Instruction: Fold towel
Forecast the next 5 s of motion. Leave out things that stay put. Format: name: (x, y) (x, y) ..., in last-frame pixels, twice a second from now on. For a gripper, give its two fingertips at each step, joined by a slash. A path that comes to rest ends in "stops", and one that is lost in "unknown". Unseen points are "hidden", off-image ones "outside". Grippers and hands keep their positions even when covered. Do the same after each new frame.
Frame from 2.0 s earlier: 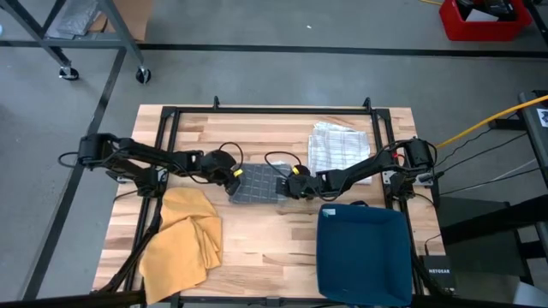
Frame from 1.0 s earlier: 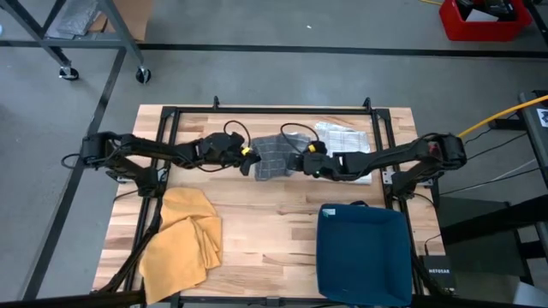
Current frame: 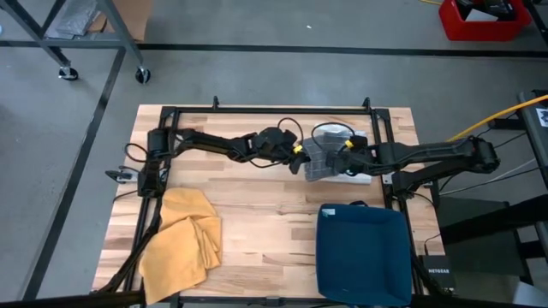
grey checked towel: (331, 157) (338, 158) (338, 158) (339, 159) (340, 159) stops
robot's left gripper: (309, 159)/(309, 159) (317, 161)/(317, 161) (310, 155)/(311, 155) (304, 151)/(307, 154) (304, 149)/(307, 152) (303, 142)/(304, 143) (318, 150)/(318, 150) (317, 159)/(317, 159) (308, 165)/(308, 165) (307, 169)/(307, 169) (307, 165)/(307, 165)
robot's right gripper: (338, 159)/(339, 159) (349, 161)/(350, 161) (351, 163)/(352, 163) (357, 169)/(363, 169) (353, 168)/(367, 168) (357, 155)/(371, 156) (346, 146)/(360, 145) (345, 156)/(359, 155) (353, 150)/(367, 151) (351, 154)/(364, 154) (357, 149)/(370, 148)

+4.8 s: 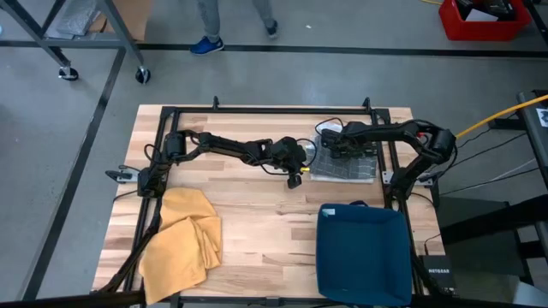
yellow towel: (181, 244) (181, 244) (181, 244) (181, 244) (181, 244) (181, 244) (181, 244) (181, 244) (181, 244) (199, 234) (212, 215)
robot's left gripper: (307, 168)/(307, 168) (307, 163)/(307, 163) (269, 169)/(269, 169) (204, 190)/(204, 191) (189, 211)/(189, 211) (186, 216)/(186, 216) (188, 211)/(185, 220) (197, 222)/(193, 232) (199, 229)/(195, 237) (215, 225)/(215, 225) (226, 184)/(226, 184)
robot's right gripper: (354, 154)/(367, 153) (350, 137)/(364, 137) (322, 161)/(334, 157) (277, 186)/(284, 178) (259, 212)/(264, 203) (244, 219)/(248, 209) stops

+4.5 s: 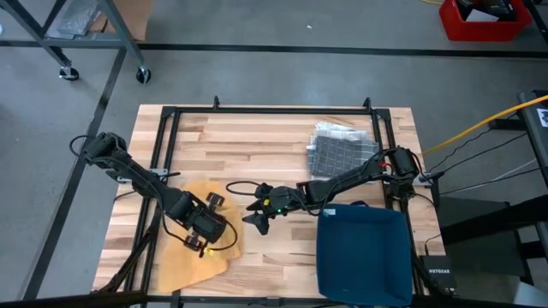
yellow towel: (199, 234) (212, 215) (225, 196) (238, 176) (239, 174) (245, 169) (253, 159) (258, 162) (263, 167) (256, 152) (253, 138)
robot's left gripper: (215, 225)/(215, 225) (226, 184)/(226, 184) (231, 166)/(231, 166) (238, 152)/(238, 152) (239, 149)/(239, 149) (246, 141)/(246, 141) (247, 129)/(247, 129) (250, 138)/(250, 138) (258, 149)/(258, 149) (241, 111)/(241, 111) (236, 98)/(236, 98)
robot's right gripper: (242, 219)/(247, 209) (243, 219)/(247, 209) (244, 220)/(252, 214) (245, 217)/(252, 212) (249, 214)/(257, 209) (250, 214)/(259, 209) (253, 203)/(261, 194) (270, 146)/(281, 140) (258, 120)/(268, 116) (285, 143)/(296, 135) (274, 168)/(284, 158)

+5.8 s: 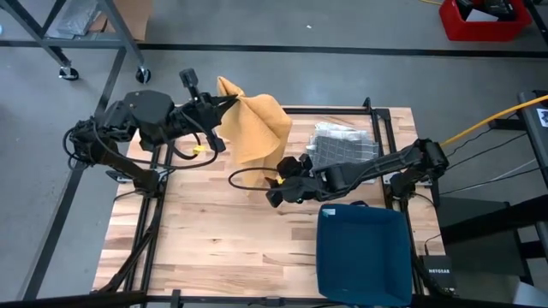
robot's right gripper: (266, 178)/(277, 167) (259, 192)/(268, 182) (253, 205)/(261, 195) (255, 226)/(262, 215) (253, 204)/(263, 193) (252, 198)/(262, 188) (246, 198)/(256, 189) (242, 194)/(251, 185) (238, 188)/(248, 180) (240, 183)/(242, 181) (239, 192)/(239, 192)

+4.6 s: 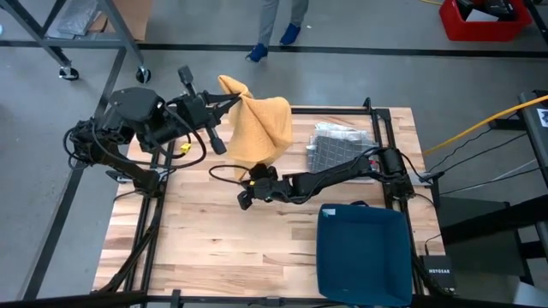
robot's left gripper: (240, 94)/(240, 94) (239, 92)/(239, 92) (235, 87)/(235, 87) stops
robot's right gripper: (241, 183)/(241, 182) (238, 196)/(238, 196) (246, 224)/(247, 224) (245, 225)/(248, 219) (242, 199)/(249, 192) (238, 202)/(244, 195) (238, 220)/(243, 212) (252, 197)/(260, 191) (243, 196)/(250, 191) (244, 192)/(252, 186) (246, 197)/(254, 192)

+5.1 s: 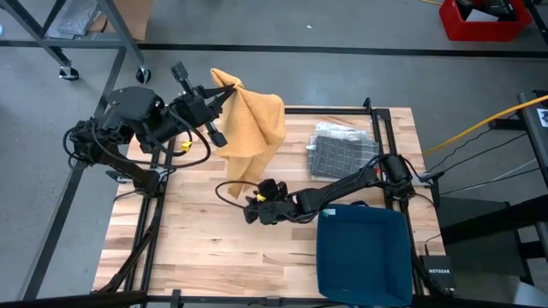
yellow towel: (248, 130) (251, 127) (250, 127) (249, 126) (249, 128) (248, 132) (239, 157) (240, 175) (259, 182) (263, 198) (269, 232)
robot's left gripper: (234, 85)/(234, 85) (234, 85)/(234, 85) (234, 85)/(234, 85) (234, 85)/(234, 85) (235, 89)/(235, 89) (235, 95)/(235, 95) (213, 133)/(213, 133) (208, 182)/(208, 183) (209, 191)/(208, 199) (210, 187)/(210, 192) (219, 170)/(220, 174)
robot's right gripper: (246, 196)/(254, 191) (247, 192)/(254, 187) (249, 182)/(258, 177) (246, 174)/(254, 171) (247, 172)/(252, 170) (253, 172)/(254, 171) (278, 168)/(278, 168) (284, 155)/(284, 155) (292, 131)/(292, 131) (264, 157)/(264, 157) (284, 238)/(284, 238)

